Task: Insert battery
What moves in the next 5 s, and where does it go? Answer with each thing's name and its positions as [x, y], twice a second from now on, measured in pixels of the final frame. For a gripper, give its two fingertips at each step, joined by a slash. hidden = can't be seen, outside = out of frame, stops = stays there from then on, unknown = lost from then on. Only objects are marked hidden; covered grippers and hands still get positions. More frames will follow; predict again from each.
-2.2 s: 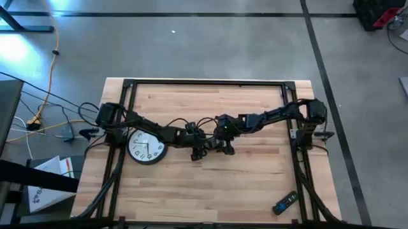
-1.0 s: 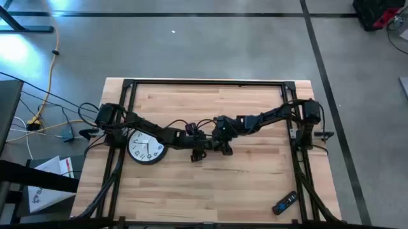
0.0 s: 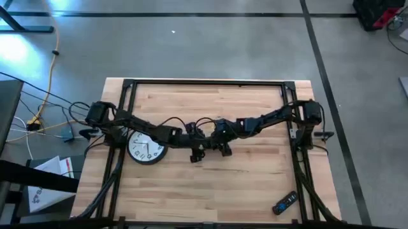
left gripper: [210, 142]/[210, 146] [210, 140]/[210, 144] [208, 136]/[208, 142] [208, 135]/[208, 142] [209, 137]/[209, 143] [209, 137]/[209, 143] [209, 138]/[209, 144] [210, 140]/[210, 145] [207, 135]/[206, 139] [202, 138]/[202, 142] [206, 145]/[205, 149]

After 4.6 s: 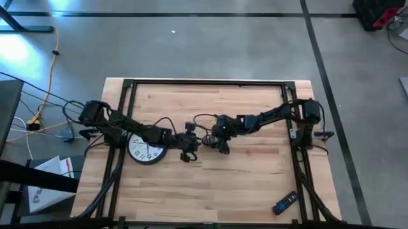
black computer mouse: [212, 141] [210, 142] [210, 143] [210, 143] [210, 144] [210, 142] [208, 136] [206, 130] [204, 132] [202, 134] [201, 136]
left gripper: [201, 139]/[201, 144] [207, 147]/[206, 150] [209, 145]/[208, 149] [210, 144]/[209, 147] [211, 142]/[211, 147] [210, 140]/[210, 145] [207, 134]/[204, 139] [203, 127]/[199, 133] [203, 129]/[199, 134] [202, 131]/[198, 136] [202, 133]/[198, 138]
right gripper: [211, 135]/[212, 147] [210, 137]/[211, 148] [210, 138]/[210, 149] [210, 138]/[210, 150] [210, 138]/[211, 150] [211, 137]/[212, 148] [210, 131]/[211, 142] [208, 125]/[210, 135] [206, 126]/[207, 137] [204, 128]/[205, 140] [203, 130]/[205, 142]

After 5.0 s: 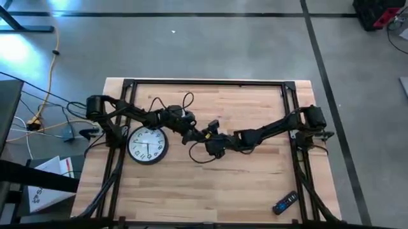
black computer mouse: [201, 136] [201, 137] [201, 137] [202, 138] [205, 137] [206, 141] stops
left gripper: [202, 133]/[198, 138] [202, 134]/[198, 139] [202, 134]/[198, 139] [203, 134]/[199, 139] [198, 118]/[197, 127] [188, 111]/[189, 120] [185, 117]/[184, 127] [185, 120]/[184, 131] [188, 130]/[186, 142] [191, 143]/[189, 155] [194, 155]/[192, 168]
right gripper: [203, 130]/[205, 142] [203, 131]/[205, 142] [203, 132]/[205, 143] [204, 133]/[205, 144] [207, 132]/[207, 144] [206, 135]/[207, 147] [206, 138]/[206, 149] [206, 138]/[207, 150] [218, 151]/[219, 163] [233, 168]/[235, 179] [248, 184]/[251, 194]

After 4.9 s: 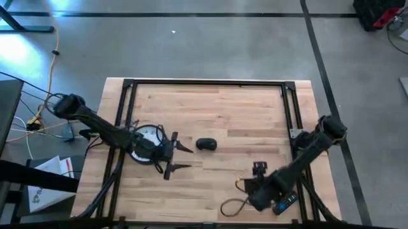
left gripper: [194, 153]/[192, 165] [196, 165]/[194, 179] [199, 178]/[196, 192] [198, 177]/[196, 191] [195, 171]/[194, 185] [189, 156]/[190, 169] [192, 152]/[193, 164] [197, 149]/[199, 161] [202, 146]/[205, 158] [206, 145]/[208, 157] [210, 144]/[212, 155]
right gripper: [245, 181]/[247, 192] [260, 193]/[264, 203] [275, 205]/[280, 214] [271, 207]/[277, 216] [267, 205]/[272, 215] [252, 196]/[256, 206] [233, 170]/[235, 180] [220, 155]/[221, 166] [210, 146]/[210, 157] stops

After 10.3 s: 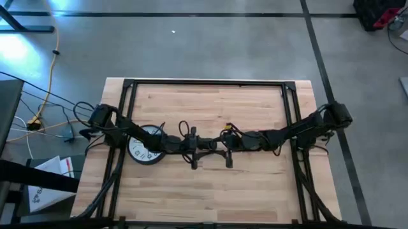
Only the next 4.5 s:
black remote control with blue buttons: hidden hidden hidden hidden hidden [204, 194] [203, 199] [202, 205] stops
left gripper: [212, 142]/[213, 153] [211, 143]/[211, 153] [210, 143]/[210, 153] [208, 147]/[208, 157] [205, 156]/[205, 165] [202, 166]/[202, 174] [196, 181]/[195, 190] [190, 196]/[189, 206] [191, 201]/[189, 212] [195, 201]/[192, 211]
right gripper: [210, 141]/[210, 151] [210, 141]/[210, 151] [210, 142]/[210, 151] [212, 147]/[211, 155] [216, 159]/[215, 166] [218, 171]/[217, 177] [213, 184]/[212, 191] [208, 198]/[207, 206] [206, 203]/[205, 212] [206, 203]/[206, 212]

